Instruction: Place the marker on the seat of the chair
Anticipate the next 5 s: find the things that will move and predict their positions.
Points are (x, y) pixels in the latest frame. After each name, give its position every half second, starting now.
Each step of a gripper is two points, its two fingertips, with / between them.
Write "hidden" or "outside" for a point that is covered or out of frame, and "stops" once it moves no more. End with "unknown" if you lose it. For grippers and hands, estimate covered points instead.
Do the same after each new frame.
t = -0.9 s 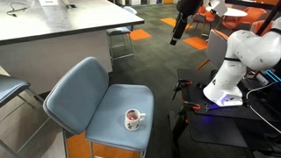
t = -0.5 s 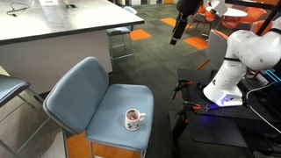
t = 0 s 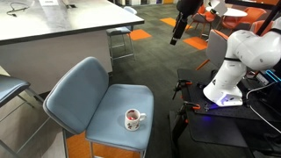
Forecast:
gripper: (174, 33)/(172, 43) (158, 41)/(156, 52) (133, 71)/(133, 83) (122, 91)/(123, 104) (126, 104)/(128, 117) (129, 109)/(134, 119) (128, 106)/(133, 113) (129, 112)/(134, 118) (128, 113)/(133, 118) (129, 115)/(133, 119) (130, 118)/(132, 119)

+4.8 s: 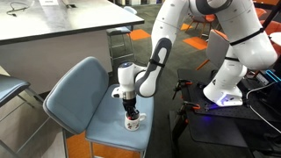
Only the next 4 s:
red marker: (133, 122) (132, 119) (132, 116) (131, 104) (132, 92) (131, 98) (133, 102) (131, 107) (129, 111)
gripper: (130, 117)/(133, 120) (130, 118)/(132, 119) (130, 114)/(132, 115) (128, 100)/(129, 102) (130, 89)/(130, 91) (129, 95)/(128, 97) (131, 100)/(130, 101) (130, 102)/(129, 104) (121, 95)/(117, 102)

